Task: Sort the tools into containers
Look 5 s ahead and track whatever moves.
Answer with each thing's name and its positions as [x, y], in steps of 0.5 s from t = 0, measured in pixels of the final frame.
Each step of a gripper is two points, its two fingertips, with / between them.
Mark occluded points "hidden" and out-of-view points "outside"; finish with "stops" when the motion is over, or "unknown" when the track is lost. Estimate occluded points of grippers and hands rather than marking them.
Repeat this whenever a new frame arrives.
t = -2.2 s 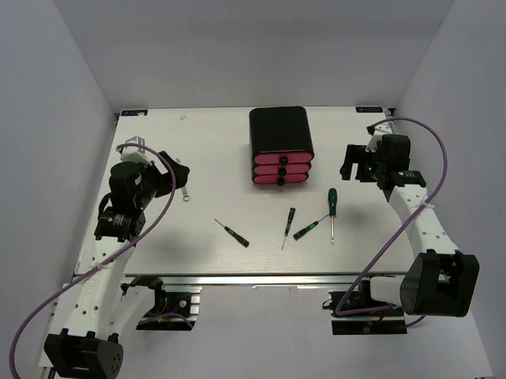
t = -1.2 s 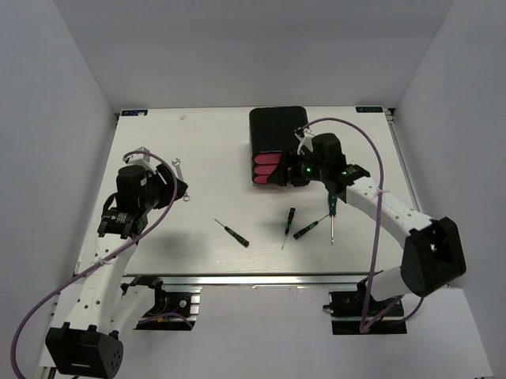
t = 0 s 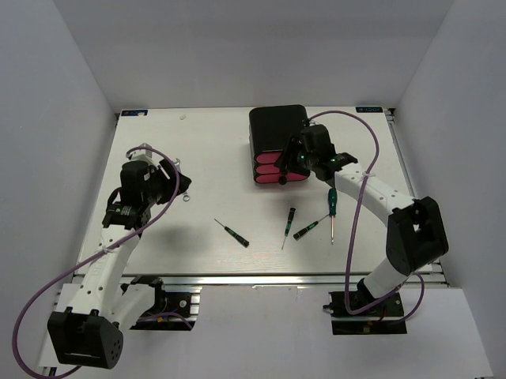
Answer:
pink drawer with black knob: [284, 157] [284, 157] [285, 160] [286, 167] [287, 171] stops
silver wrench: [181, 180] [181, 180] [181, 180] [181, 180] [181, 180] [181, 180] [181, 180] [181, 180] [184, 182] [204, 185] [232, 188]
robot's left gripper: [175, 187]/[189, 179] [175, 187]/[190, 179] [176, 192]/[191, 184] [178, 195]/[193, 187] [173, 193]/[189, 186] [172, 184]/[188, 178] [175, 178]/[185, 176] [179, 175]/[181, 175] [181, 183]/[183, 183] [192, 171]/[192, 171] [211, 167]/[211, 167]
robot's right gripper: [276, 164]/[288, 167] [279, 161]/[290, 163] [281, 165]/[289, 166] [285, 181]/[292, 183] [286, 189]/[293, 191] [281, 193]/[297, 197] [281, 194]/[298, 194] [283, 192]/[300, 190] [288, 194]/[305, 190] [291, 192]/[309, 187] [294, 194]/[313, 186]

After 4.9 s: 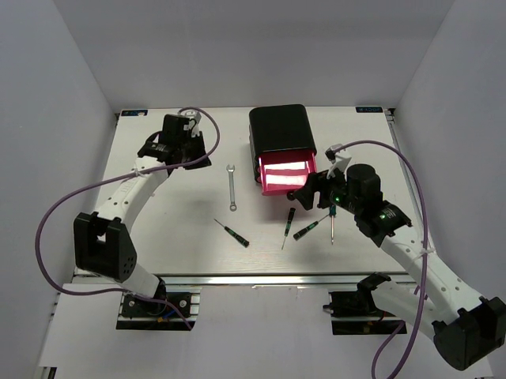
silver wrench: [232, 188] [232, 188] [232, 188] [231, 189] [224, 192] [224, 185] [238, 165] [268, 167] [285, 173] [288, 174] [290, 172]
robot's left gripper: [209, 163]/[209, 163] [226, 191]/[238, 191] [227, 189]/[238, 189] [230, 187]/[233, 187] [223, 190]/[225, 190] [222, 186]/[224, 186] [233, 160]/[236, 160] [271, 162]/[274, 162] [286, 172]/[289, 173] [286, 177]/[288, 178] [290, 172]/[292, 173]
robot's right gripper: [294, 192]/[313, 186] [294, 196]/[313, 187] [295, 198]/[315, 189] [297, 197]/[317, 188] [297, 196]/[317, 187] [297, 196]/[317, 187] [297, 196]/[318, 187] [306, 189]/[328, 181] [318, 182]/[342, 177] stops

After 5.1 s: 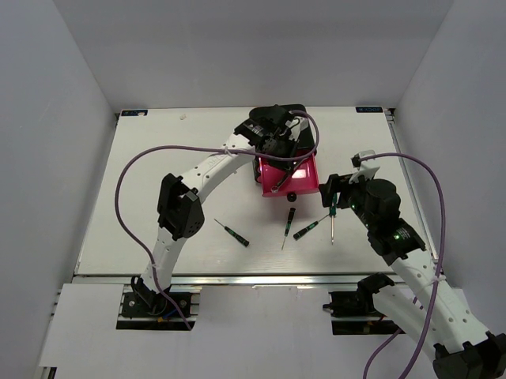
black drawer cabinet: [282, 144] [282, 144] [282, 144] [281, 141] [277, 132] [275, 127] [275, 127] [275, 127] [275, 127] stops
pink drawer with black knob: [289, 174] [289, 175] [289, 176] [289, 171] [287, 160] [286, 154] [286, 154] [286, 154] [286, 154] [283, 152] [280, 146]
silver wrench: [290, 172] [286, 174] [286, 177] [287, 173] [286, 163] [285, 156] [285, 156] [285, 156] [285, 156] [283, 155] hidden
robot's left gripper: [290, 171]/[292, 172] [281, 162]/[287, 164] [285, 156]/[285, 156] [218, 161]/[238, 160] [216, 176]/[237, 173] [229, 140]/[250, 138] [236, 99]/[257, 97] [234, 92]/[251, 86] [242, 91]/[256, 87] [243, 94]/[257, 91] [240, 96]/[253, 94]
robot's right gripper: [320, 184]/[344, 180] [321, 185]/[344, 180] [311, 199]/[311, 199] [303, 207]/[303, 207] [298, 177]/[298, 177] [295, 167]/[295, 167] [298, 180]/[299, 177] [300, 206]/[301, 204] [297, 201]/[297, 200] [293, 179]/[294, 178] [290, 165]/[290, 165]

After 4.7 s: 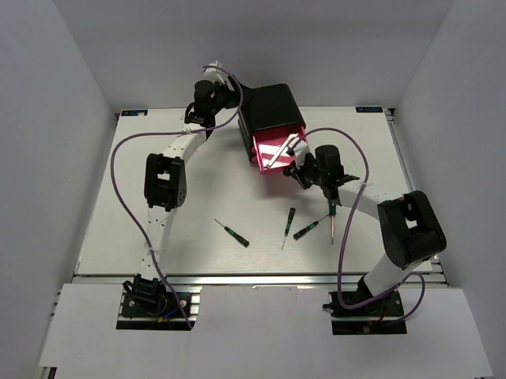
black drawer cabinet: [271, 124] [272, 126] [273, 128] [275, 131] [277, 133] [277, 133] [277, 133] [279, 135] [282, 136] stops
pink drawer with black knob: hidden [277, 149] [277, 150] [280, 153] [282, 155] [282, 156] [283, 156] [286, 161] [291, 168] [294, 174] [294, 174]
robot's left gripper: [240, 94]/[253, 91] [242, 97]/[255, 96] [243, 99]/[257, 98] [246, 103]/[259, 101] [247, 105]/[260, 103] [248, 106]/[261, 104] [248, 106]/[261, 104] [249, 107]/[262, 105] [253, 109]/[265, 107] [252, 109]/[265, 106] [221, 106]/[236, 99]
robot's right gripper: [292, 174]/[292, 174] [287, 154]/[287, 154] [282, 145]/[283, 145] [281, 151]/[289, 144] [283, 166]/[293, 162] [282, 165]/[293, 163] [279, 161]/[289, 161] [284, 164]/[291, 164] [293, 185]/[300, 185] [291, 197]/[304, 197] [286, 205]/[302, 199]

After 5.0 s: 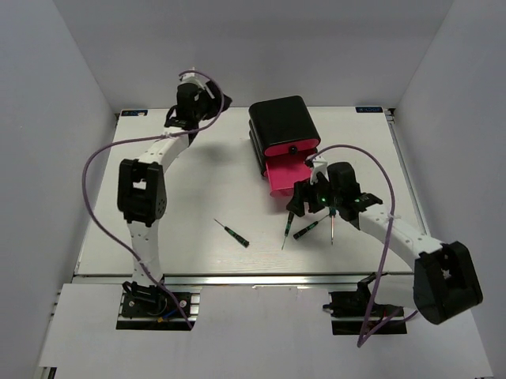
small black-green screwdriver: [311, 227] [311, 227] [311, 227] [314, 228] [326, 234] [330, 236] [330, 236] [325, 234] [318, 201] [303, 181] [295, 181]
large green-handled screwdriver: [332, 216] [332, 216] [332, 216] [332, 216] [332, 216] [332, 216] [333, 216] [348, 214] [350, 205] [350, 201] [350, 201]
robot's left gripper: [218, 106]/[231, 99] [198, 147]/[210, 141] [197, 206]/[212, 191] [210, 219]/[224, 201] [221, 224]/[233, 207] [230, 233]/[242, 218] [232, 232]/[244, 218] [229, 232]/[242, 216] [228, 233]/[241, 217] [229, 234]/[242, 218] [237, 232]/[248, 221]
robot's right gripper: [286, 207]/[302, 199] [294, 235]/[299, 220] [307, 241]/[300, 224] [306, 234]/[298, 223] [305, 230]/[299, 218] [336, 242]/[327, 230] [333, 253]/[323, 241] [316, 248]/[316, 248] [301, 215]/[300, 212] [291, 180]/[291, 176] [286, 180]/[284, 164]

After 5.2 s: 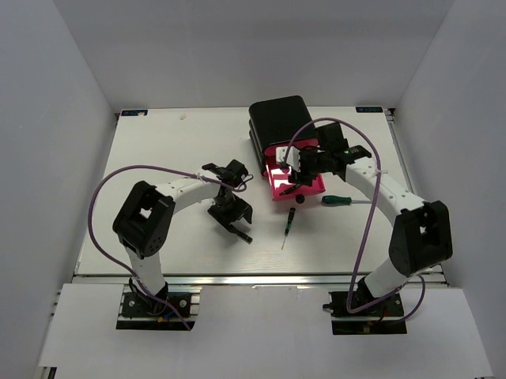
small black-green screwdriver: [235, 230] [233, 232] [236, 229] [253, 178] [276, 170] [289, 176] [294, 181] stops
robot's left gripper: [238, 234]/[249, 223] [237, 238]/[247, 229] [244, 238]/[245, 238] [259, 187]/[261, 186] [276, 176]/[278, 176] [287, 173]/[293, 179] [289, 147]/[292, 148] [205, 173]/[225, 168] [198, 183]/[216, 175] [199, 185]/[217, 177] [206, 184]/[224, 176]
robot's right gripper: [289, 181]/[289, 164] [292, 188]/[293, 171] [296, 184]/[298, 166] [311, 167]/[315, 157] [320, 161]/[320, 161] [317, 179]/[322, 166] [316, 213]/[314, 197] [300, 227]/[290, 216] [296, 230]/[286, 223] [293, 230]/[290, 229] [280, 221]/[279, 219]

